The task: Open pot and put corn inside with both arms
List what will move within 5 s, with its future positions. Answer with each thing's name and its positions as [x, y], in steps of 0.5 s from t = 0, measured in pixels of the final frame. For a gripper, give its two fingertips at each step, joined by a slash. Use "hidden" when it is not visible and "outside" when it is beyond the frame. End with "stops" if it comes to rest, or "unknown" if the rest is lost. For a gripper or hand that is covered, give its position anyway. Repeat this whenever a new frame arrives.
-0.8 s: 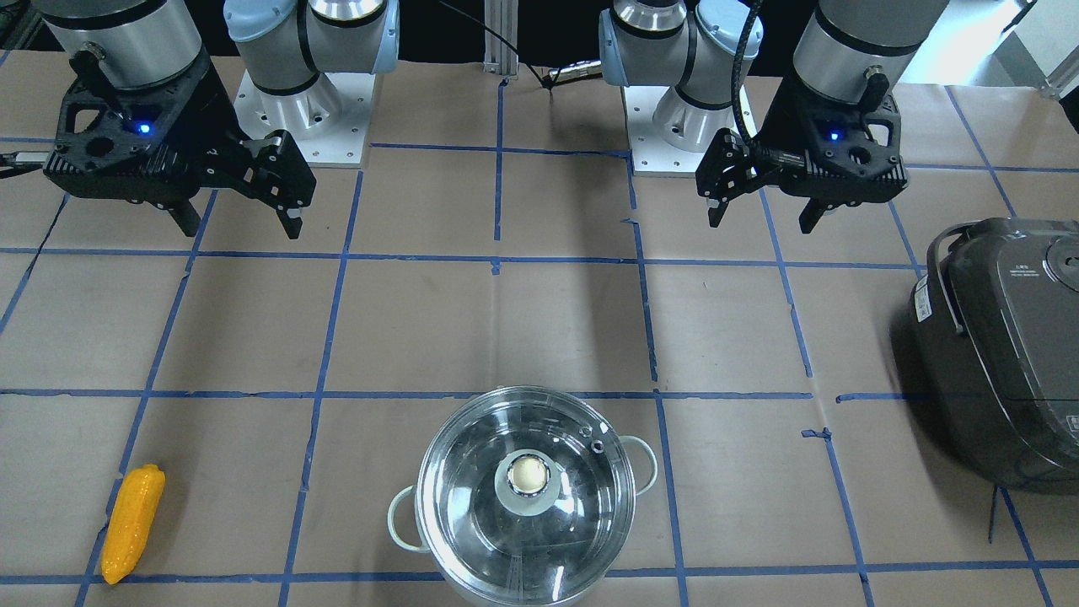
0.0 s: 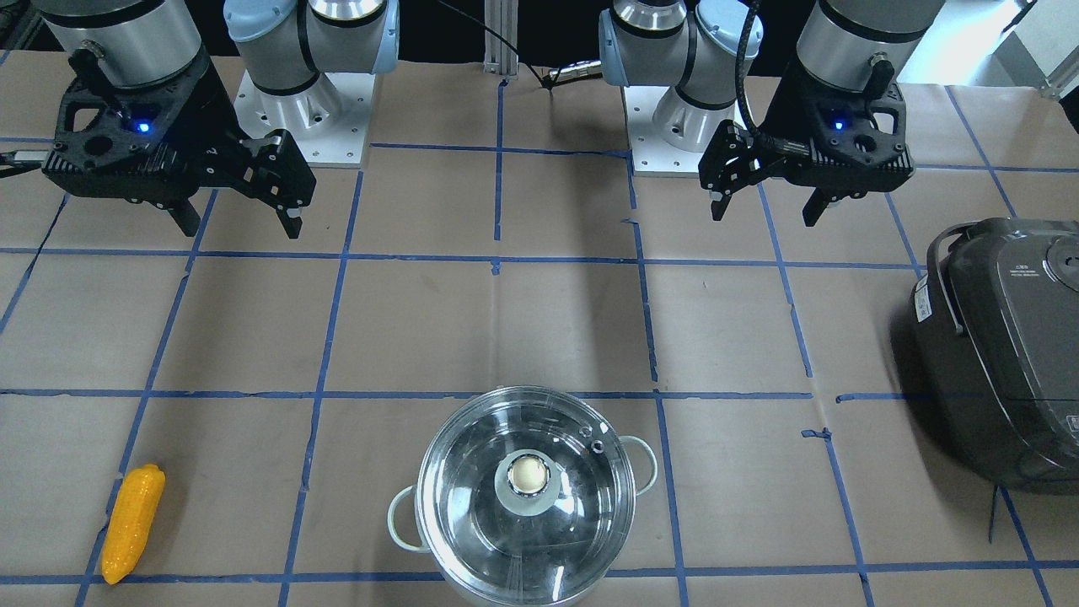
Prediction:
glass pot lid: [526, 494] [526, 494] [526, 494] [526, 494] [526, 494] [526, 494] [529, 482] [596, 470] [706, 461] [760, 473] [808, 487]
robot's left gripper: [801, 223]/[717, 218] [784, 249]/[697, 243] [661, 370]/[574, 365] [580, 477]/[495, 477] [567, 493]/[485, 493] [566, 489]/[486, 490] [550, 473]/[508, 473] [580, 430]/[535, 430] [733, 446]/[686, 444] [860, 455]/[818, 454] [840, 481]/[803, 480]
robot's right gripper: [295, 233]/[202, 231] [295, 233]/[202, 231] [296, 233]/[203, 231] [295, 233]/[203, 231] [295, 233]/[202, 231] [295, 232]/[202, 230] [295, 233]/[202, 231] [286, 229]/[194, 226] [225, 317]/[142, 308] [163, 454]/[93, 449] [174, 520]/[114, 519]

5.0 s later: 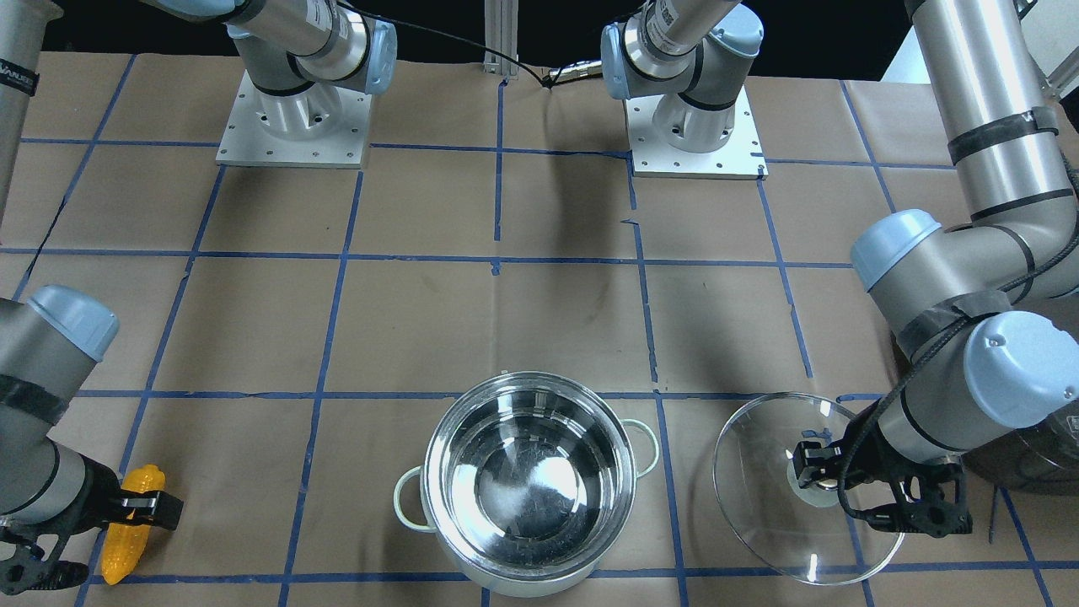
glass pot lid: [809, 487] [787, 489] [775, 489] [763, 489] stops
yellow corn cob: [133, 523] [166, 520] [295, 515] [423, 510] [485, 507] [542, 504] stops
robot's left gripper: [839, 481]/[802, 480] [815, 484]/[780, 484] [799, 482]/[766, 482] [808, 479]/[757, 480] [845, 430]/[773, 431] [867, 289]/[783, 288] [846, 243]/[760, 236] [826, 230]/[742, 221] [819, 230]/[736, 220] [818, 227]/[736, 218] [833, 225]/[750, 219]
robot's right gripper: [175, 520]/[115, 519] [169, 516]/[140, 516] [203, 511]/[169, 514] [434, 487]/[398, 496] [540, 499]/[509, 507] [554, 483]/[525, 491] [564, 461]/[506, 477] [441, 329]/[351, 336] [351, 207]/[265, 204] [346, 193]/[265, 192] [347, 193]/[259, 191]

